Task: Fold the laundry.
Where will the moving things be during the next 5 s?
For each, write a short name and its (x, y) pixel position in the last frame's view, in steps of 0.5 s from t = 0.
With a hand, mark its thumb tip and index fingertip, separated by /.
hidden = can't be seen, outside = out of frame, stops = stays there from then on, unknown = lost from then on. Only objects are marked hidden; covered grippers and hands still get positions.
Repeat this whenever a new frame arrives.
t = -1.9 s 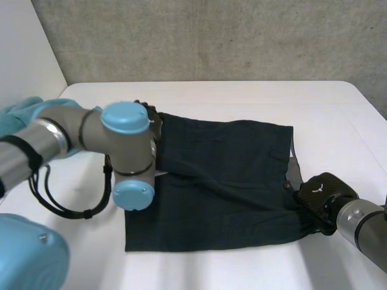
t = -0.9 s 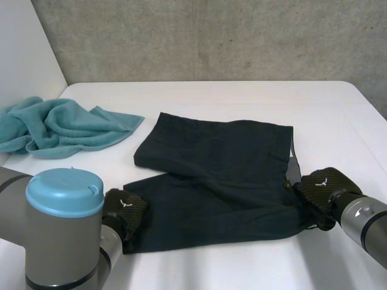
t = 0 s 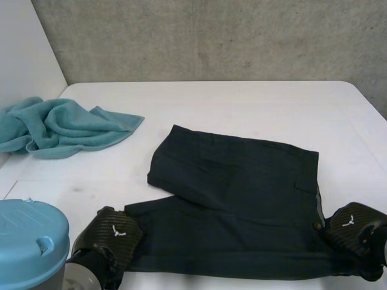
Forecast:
dark navy shorts: (237, 208) (250, 174) (247, 166) (247, 166) (254, 169) (286, 180) (288, 180) (290, 181) (287, 181) (284, 181) (273, 183)
left robot hand: (129, 260)/(135, 222) (180, 137)/(184, 118) (180, 124)/(186, 103) (167, 143)/(171, 108) (162, 189)/(169, 130) (162, 186)/(169, 125) (176, 183)/(185, 122) (190, 181)/(200, 120) (189, 182)/(200, 121) (188, 184)/(199, 122) (194, 189)/(204, 132)
right robot hand: (363, 274)/(323, 230) (326, 162)/(313, 142) (317, 147)/(309, 121) (331, 189)/(321, 158) (335, 195)/(322, 164) (380, 171)/(366, 141) (384, 173)/(369, 145) (386, 175)/(371, 149) (378, 171)/(361, 144) (369, 167)/(350, 138) (341, 173)/(326, 140)

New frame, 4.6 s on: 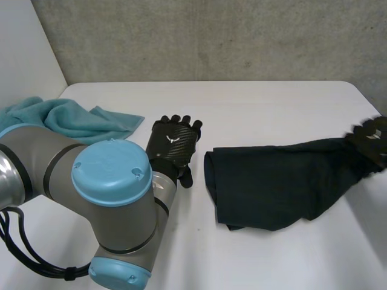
dark navy shorts: (283, 181) (270, 184) (258, 186) (248, 188) (247, 188) (246, 187) (245, 187) (245, 183) (254, 175) stops
left robot hand: (187, 184)/(199, 123) (195, 191)/(206, 135) (203, 197)/(212, 147) (206, 203)/(215, 156) (192, 207)/(201, 150) (179, 211)/(186, 145) (164, 213)/(170, 143) (162, 214)/(167, 144) (159, 211)/(164, 143) (156, 208)/(160, 141) (155, 208)/(159, 141)
right robot hand: (367, 166)/(348, 137) (335, 175)/(321, 140) (303, 184)/(294, 143) (279, 193)/(273, 148) (286, 206)/(276, 158) (293, 219)/(278, 169) (293, 216)/(279, 173) (292, 202)/(278, 176) (293, 152)/(281, 128) (312, 139)/(300, 108) (315, 177)/(293, 144)

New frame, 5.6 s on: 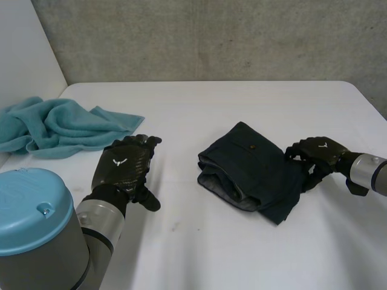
dark navy shorts: (253, 173) (250, 171) (275, 147) (339, 119) (347, 123) stops
teal towel: (62, 127) (62, 127) (62, 127) (62, 127) (62, 127) (62, 127) (62, 127) (62, 128) (81, 138) (180, 185) (200, 196)
left robot hand: (156, 207)/(160, 140) (156, 207)/(160, 140) (156, 207)/(160, 140) (156, 207)/(160, 140) (155, 204)/(158, 138) (151, 192)/(152, 124) (106, 136)/(101, 75) (63, 129)/(63, 90) (91, 138)/(99, 114) (201, 199)/(220, 141) (174, 200)/(189, 146)
right robot hand: (304, 187)/(287, 157) (297, 174)/(284, 155) (314, 136)/(305, 119) (381, 122)/(379, 101) (385, 135)/(383, 113) outside (273, 146)/(255, 95) (244, 229)/(210, 181) (254, 228)/(221, 178) (283, 193)/(256, 141) (289, 203)/(262, 153)

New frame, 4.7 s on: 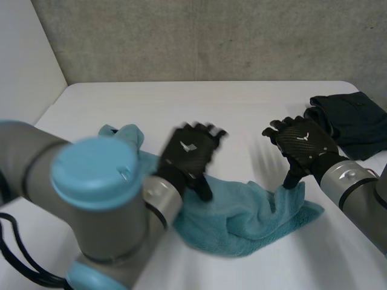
teal towel: (200, 196) (200, 196) (199, 195) (196, 190) (196, 176) (204, 160) (212, 145) (213, 163) (207, 152) (209, 145) (234, 144)
left robot hand: (207, 198)/(224, 132) (152, 201)/(165, 155) (109, 207)/(119, 175) (114, 216)/(128, 178) (117, 195)/(132, 159) (107, 155)/(119, 124) (97, 114)/(107, 89) (128, 124)/(136, 101) (136, 104)/(144, 79) (136, 96)/(143, 69) (105, 110)/(112, 91)
right robot hand: (288, 185)/(264, 133) (289, 215)/(260, 167) (286, 247)/(251, 202) (271, 272)/(230, 221) (266, 222)/(237, 178) (281, 173)/(259, 139) (296, 124)/(280, 99) (320, 152)/(298, 107) (302, 169)/(288, 135) (300, 168)/(293, 144) (348, 94)/(336, 74)

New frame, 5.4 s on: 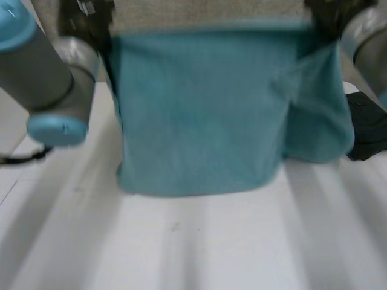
teal towel: (226, 109) (217, 123) (208, 137) (202, 145) (204, 144) (205, 143) (206, 143) (208, 147) (200, 106) (192, 61) (188, 145)
left robot hand: (105, 50)/(111, 33) (102, 95)/(109, 80) (100, 140)/(107, 126) (100, 169)/(106, 155) (102, 174)/(108, 159) (105, 179)/(110, 162) (94, 169)/(99, 150) (61, 135)/(69, 115) (70, 82)/(77, 64) (62, 78)/(67, 59) (75, 180)/(81, 158)
right robot hand: (323, 36)/(311, 16) (313, 95)/(306, 74) (302, 155)/(301, 132) (299, 186)/(301, 164) (306, 176)/(307, 157) (313, 166)/(313, 149) (326, 151)/(322, 134) (349, 128)/(337, 107) (327, 72)/(313, 50) (324, 72)/(312, 47) (309, 177)/(295, 158)

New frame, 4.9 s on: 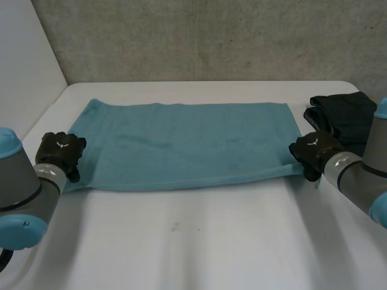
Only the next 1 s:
left robot hand: (75, 178)/(80, 157) (74, 185)/(81, 161) (73, 192)/(81, 166)

